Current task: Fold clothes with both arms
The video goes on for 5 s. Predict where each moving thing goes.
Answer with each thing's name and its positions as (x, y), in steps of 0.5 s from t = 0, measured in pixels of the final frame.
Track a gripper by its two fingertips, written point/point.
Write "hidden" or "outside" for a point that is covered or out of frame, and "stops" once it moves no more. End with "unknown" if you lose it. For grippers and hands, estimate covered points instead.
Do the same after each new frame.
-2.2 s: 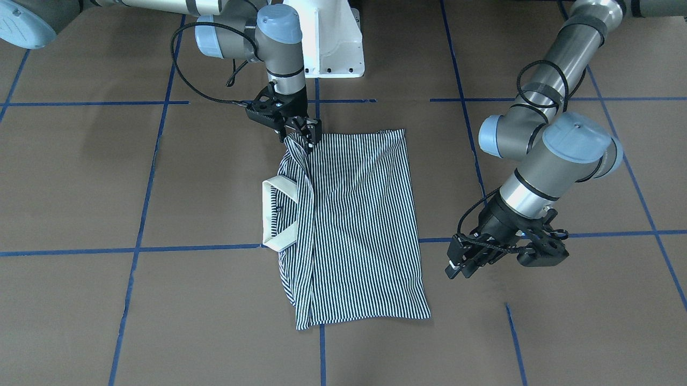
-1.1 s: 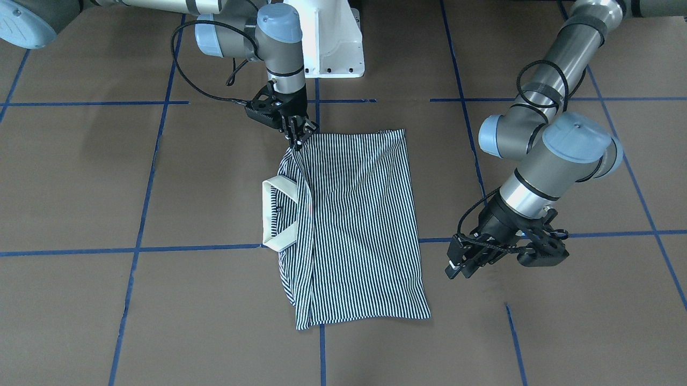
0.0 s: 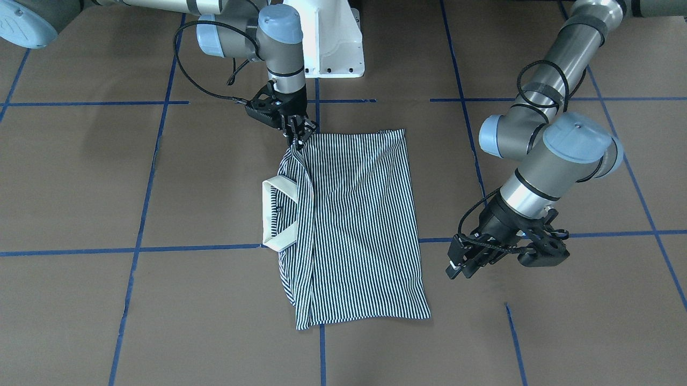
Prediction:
striped shirt with white collar: (349, 227) (349, 227) (347, 224) (341, 214) (335, 204) (334, 203) (334, 203) (334, 203) (334, 202) (326, 182) (320, 177)
robot's left gripper: (463, 275)/(448, 276) (464, 275)/(449, 276) (463, 271)/(448, 271) (441, 233)/(426, 234) (399, 152)/(387, 152) (393, 120)/(380, 122) (391, 114)/(379, 117) (385, 111)/(374, 114) (377, 114)/(377, 114) (373, 99)/(373, 99) (373, 79)/(372, 79)
robot's right gripper: (301, 149)/(293, 145) (299, 146)/(297, 145) (296, 141)/(295, 141) (286, 133)/(285, 132) (279, 120)/(278, 119) (278, 119)/(277, 119) (278, 119)/(277, 119) (278, 119)/(277, 119) (277, 119)/(276, 119) (275, 107)/(274, 106) (263, 84)/(262, 84)

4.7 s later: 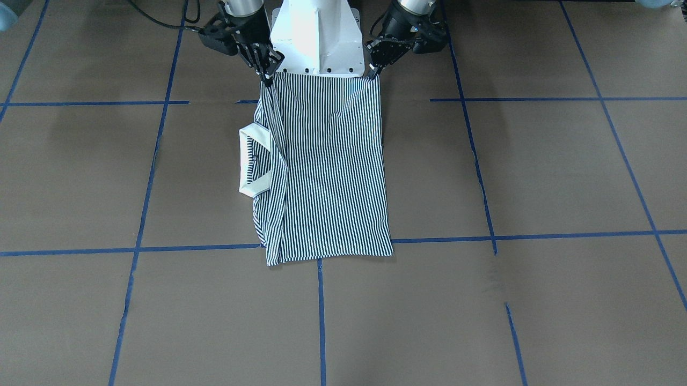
striped shirt with white collar: (320, 168) (320, 186) (321, 203) (320, 216) (319, 222) stops
robot's left gripper: (372, 80)/(372, 80) (369, 107)/(368, 107) (377, 183)/(376, 183) (400, 264)/(393, 266) (413, 265)/(397, 266) (480, 248)/(471, 246) (651, 237)/(639, 233) outside outside outside/(679, 160) outside/(664, 159)
robot's right gripper: (270, 86)/(269, 85) (261, 110)/(260, 110) (268, 198)/(267, 197) (271, 277)/(263, 270) (250, 304)/(219, 279) (159, 289)/(120, 275) outside outside outside outside outside

